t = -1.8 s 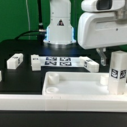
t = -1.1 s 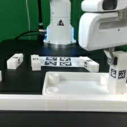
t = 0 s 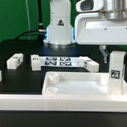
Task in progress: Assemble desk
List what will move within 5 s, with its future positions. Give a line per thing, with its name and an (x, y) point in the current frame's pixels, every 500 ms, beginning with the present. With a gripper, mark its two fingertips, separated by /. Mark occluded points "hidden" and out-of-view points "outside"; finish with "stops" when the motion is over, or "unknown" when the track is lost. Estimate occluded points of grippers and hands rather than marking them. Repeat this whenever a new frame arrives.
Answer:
white desk leg: (117, 73) (117, 73) (117, 74) (118, 74) (118, 74) (117, 74) (116, 74) (111, 73) (108, 72) (109, 71) (109, 71)
white desk top: (85, 88) (85, 88) (85, 88) (85, 88) (85, 88) (85, 88) (84, 87) (79, 84) (76, 83) stops
gripper: (112, 63)/(124, 63) (113, 62)/(123, 64) (107, 62)/outside (105, 65)/outside (107, 66)/outside (113, 65)/(125, 63) (113, 65)/(124, 63) (111, 64)/(123, 64) (101, 62)/(113, 64) (94, 62)/(119, 67) (101, 57)/outside

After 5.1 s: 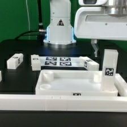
gripper: (102, 56)/outside (104, 58)/outside (105, 55)/outside (103, 53)/(126, 53) (99, 53)/(120, 52) (98, 54)/(117, 53) (97, 56)/(114, 55) (91, 57)/(107, 55) (89, 57)/(105, 55) (86, 57)/(102, 56) (85, 61)/(100, 60)

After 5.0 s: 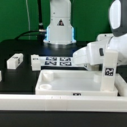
white desk leg: (89, 64) (89, 64) hidden hidden (82, 49) (79, 47) (75, 41) (82, 45) (85, 47) (81, 42) (84, 48)
gripper: (85, 61)/(100, 60) (84, 66)/(99, 64) (86, 66)/(96, 65) (87, 64)/(94, 63) (82, 49)/(90, 48) (80, 48)/(88, 47) (77, 41)/(84, 41) (85, 45)/(93, 45) (86, 44)/(94, 44) (78, 38)/(88, 38) (80, 41)/(90, 41)

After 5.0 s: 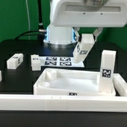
white desk leg: (84, 48) (78, 48) (72, 46) (68, 48) (58, 52) (45, 56) (46, 59) (46, 63) (46, 65) stops
gripper: (80, 41)/(90, 41) (72, 36)/(83, 35) (66, 33)/(78, 32) (59, 38)/(71, 38) (52, 39)/(64, 39) (39, 42)/(51, 43) (40, 45)/(52, 46) (41, 50)/(53, 51) (41, 51)/(53, 52) (36, 51)/(58, 53) (30, 46)/(57, 49)

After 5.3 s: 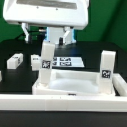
white desk leg: (107, 72) (107, 72) (108, 72) (109, 72) (110, 72) (111, 72) (113, 71) (114, 70) (115, 69) stops
white desk top: (74, 85) (74, 85) (75, 85) (77, 85) (77, 85) (78, 84) (80, 84) (81, 83) (83, 83) stops
white desk leg: (46, 64) (46, 64) (46, 64) (46, 64) (47, 64) (48, 64) (50, 64) (52, 65) (54, 65) stops
gripper: (32, 44)/(58, 46) (37, 51)/(63, 50) (35, 54)/(61, 52) (36, 54)/(56, 53) (40, 54)/(52, 53) (41, 54)/(53, 54) (46, 54)/(55, 55) (50, 53)/(56, 56) (46, 53)/(65, 56) (44, 55)/(69, 55) (43, 56)/(68, 54)

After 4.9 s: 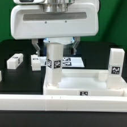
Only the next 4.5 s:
gripper: (43, 56)/(69, 54) (42, 57)/(66, 54) (49, 56)/(60, 55) (47, 56)/(58, 55) (46, 55)/(56, 56) (47, 55)/(54, 57) (49, 55)/(54, 57) (45, 55)/(63, 58) (43, 56)/(68, 57) (42, 57)/(68, 56)

